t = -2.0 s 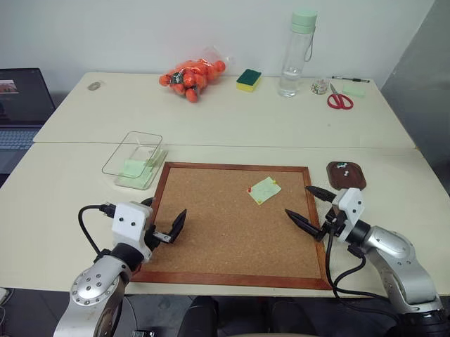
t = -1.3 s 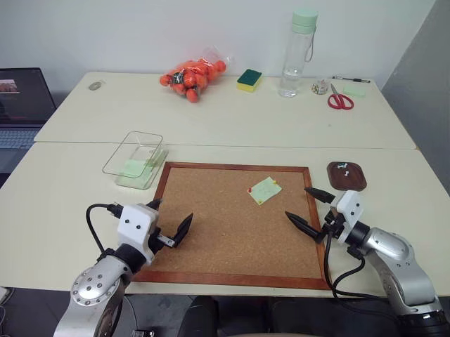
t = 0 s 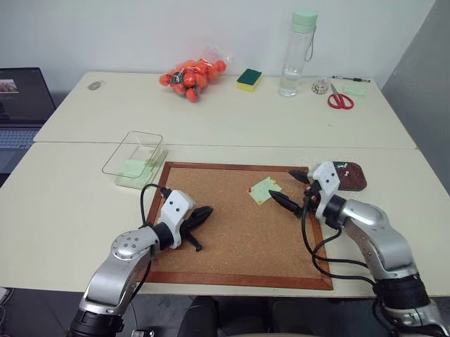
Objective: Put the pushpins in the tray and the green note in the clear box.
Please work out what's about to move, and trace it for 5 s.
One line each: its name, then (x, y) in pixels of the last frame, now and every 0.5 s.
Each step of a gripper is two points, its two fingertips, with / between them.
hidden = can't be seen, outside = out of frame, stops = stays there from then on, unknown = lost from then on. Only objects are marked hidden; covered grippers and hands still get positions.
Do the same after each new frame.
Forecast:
yellow pushpin: (274, 182) (274, 182) (274, 181) (274, 181) (272, 176) hidden hidden hidden hidden (335, 170) (335, 170)
right gripper: (269, 190)/(288, 171) (262, 186)/(279, 170) (265, 182)/(275, 173) (270, 180)/(273, 176) (281, 175)/(282, 173) (307, 173)/(309, 170) (334, 170)/(336, 167) (319, 179)/(329, 170) (301, 189)/(318, 176) (273, 204)/(292, 184) (256, 211)/(271, 191)

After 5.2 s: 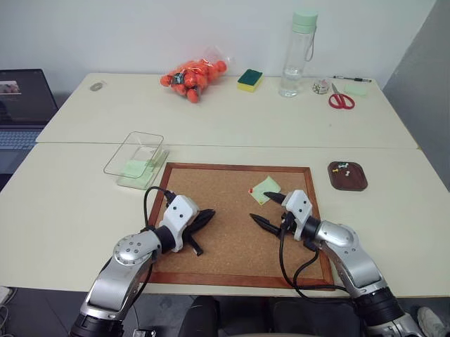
yellow pushpin: (260, 202) (260, 201) (260, 198) (281, 185) (308, 168) hidden (342, 169) stops
red pushpin: (250, 190) (250, 190) (250, 190) (250, 190) (250, 190) (250, 190) (250, 190) (250, 190) (250, 190) (250, 190) (250, 181)
right gripper: (250, 213)/(263, 193) (255, 202)/(260, 196) (257, 198)/(260, 195) (279, 184)/(281, 182) (312, 168)/(314, 166) (337, 168)/(343, 164) (336, 171)/(361, 153) (295, 175)/(312, 164) (271, 182)/(281, 175) (247, 189)/(250, 186) (248, 180)/(250, 177)

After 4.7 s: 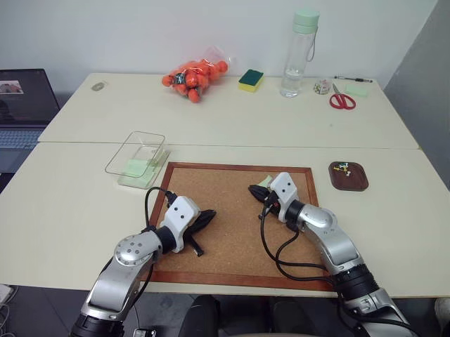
red pushpin: (250, 189) (250, 176) (249, 181) (248, 178) (247, 171) (244, 165) (244, 162) (246, 157) (249, 152) hidden hidden
green paper note: (266, 190) (266, 181) (265, 187) (265, 185) (263, 180) (259, 175) (258, 174) (254, 168) (245, 162) (239, 167) (238, 169)
left gripper: (214, 210)/(217, 212) (214, 210)/(217, 212) (206, 201)/(212, 206) (212, 183)/(230, 192) (227, 174)/(249, 185) (241, 170)/(263, 182) (242, 169)/(257, 174) (246, 168)/(250, 171) (243, 167)/(246, 169) (238, 171)/(240, 173) (236, 173)/(239, 175)
right gripper: (248, 188)/(250, 185) (248, 175)/(250, 172) (247, 181)/(249, 177) (247, 178)/(248, 175) (245, 171)/(247, 168) (242, 164)/(244, 161) (242, 162)/(244, 159) (244, 156)/(246, 154) (247, 152)/(249, 149) (310, 146)/(312, 143) (342, 163)/(345, 160)

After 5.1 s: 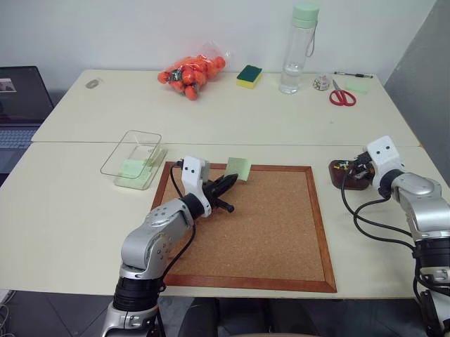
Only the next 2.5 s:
green paper note: (238, 169) (233, 166) (126, 121) (112, 140) (125, 147) (129, 167)
left gripper: (236, 173)/(238, 176) (231, 171)/(233, 172) (124, 129)/(126, 132) (110, 146)/(112, 148) (124, 150)/(126, 153) (137, 162)/(140, 165)
right gripper: (347, 168)/(349, 165) (333, 166)/(338, 157) (234, 161)/(247, 136) (208, 158)/(222, 134) (210, 156)/(226, 132) (210, 154)/(226, 131)

